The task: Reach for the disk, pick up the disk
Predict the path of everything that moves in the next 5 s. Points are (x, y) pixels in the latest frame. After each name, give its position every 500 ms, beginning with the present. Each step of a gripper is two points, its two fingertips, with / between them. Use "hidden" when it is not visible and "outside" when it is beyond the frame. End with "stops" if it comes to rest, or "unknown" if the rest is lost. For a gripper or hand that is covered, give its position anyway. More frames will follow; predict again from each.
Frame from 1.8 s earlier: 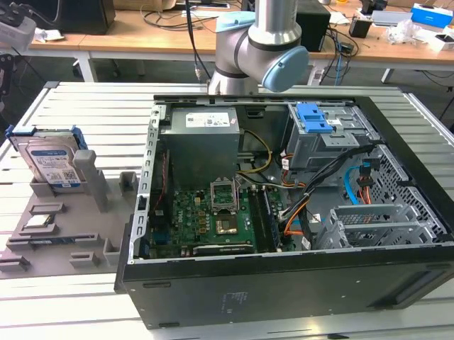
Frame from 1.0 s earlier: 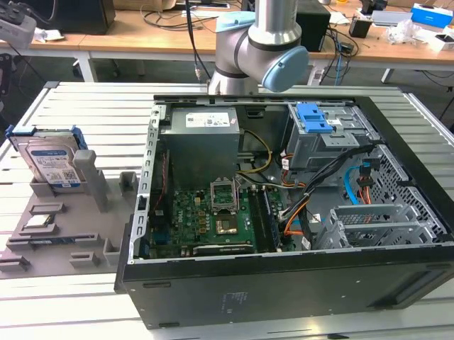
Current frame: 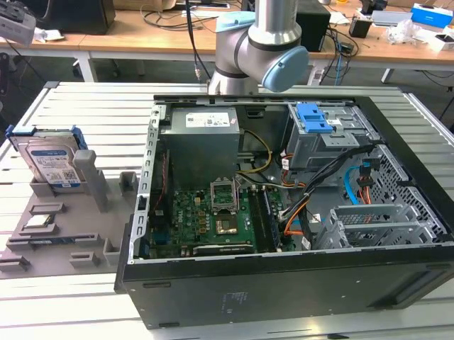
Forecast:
gripper: outside outside outside outside outside outside outside outside (5, 115)/outside (9, 110)/outside (12, 111)/(0, 126)

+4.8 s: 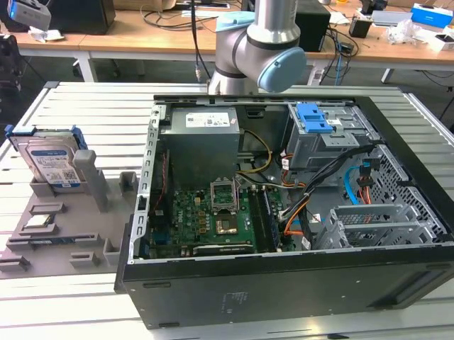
gripper: (11, 110)/outside (14, 113)/(2, 128) (15, 115)/(4, 130) (18, 119)/(7, 134) (23, 124)/(12, 139) (30, 131)/(21, 146) (34, 136)/(25, 151) (38, 141)/(30, 156) (42, 144)/(33, 159) stops

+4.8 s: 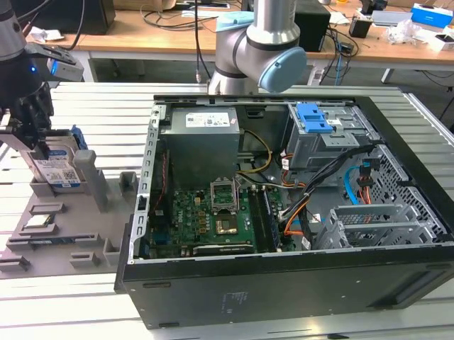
hard disk in blue caddy: (54, 161) (54, 161) (54, 161) (54, 161) (54, 161) (54, 160) (54, 159) (53, 156) (52, 152) (50, 147) (48, 144)
gripper: (44, 146)/(36, 161) (44, 146)/(36, 160) (43, 148)/(37, 159) (43, 148)/(38, 159) (43, 148)/(38, 159) (43, 148)/(38, 159) (43, 147)/(38, 158) (42, 145)/(36, 155) (40, 139)/(34, 150) (37, 134)/(31, 145) (35, 129)/(29, 140)

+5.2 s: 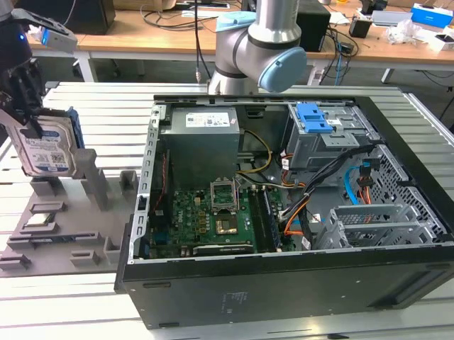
hard disk in blue caddy: (47, 143) (44, 137) (40, 130) (39, 124) (37, 119) (34, 113) (31, 106) (28, 98) (25, 92) (23, 86) (21, 82)
gripper: (34, 128)/(28, 138) (31, 122)/(24, 132) (27, 114)/(20, 124) (24, 108)/(17, 118) (20, 100)/(12, 110) (16, 93)/(8, 103) (13, 87)/(5, 97) (10, 80)/(1, 89) (6, 72)/outside (4, 67)/outside (0, 59)/outside

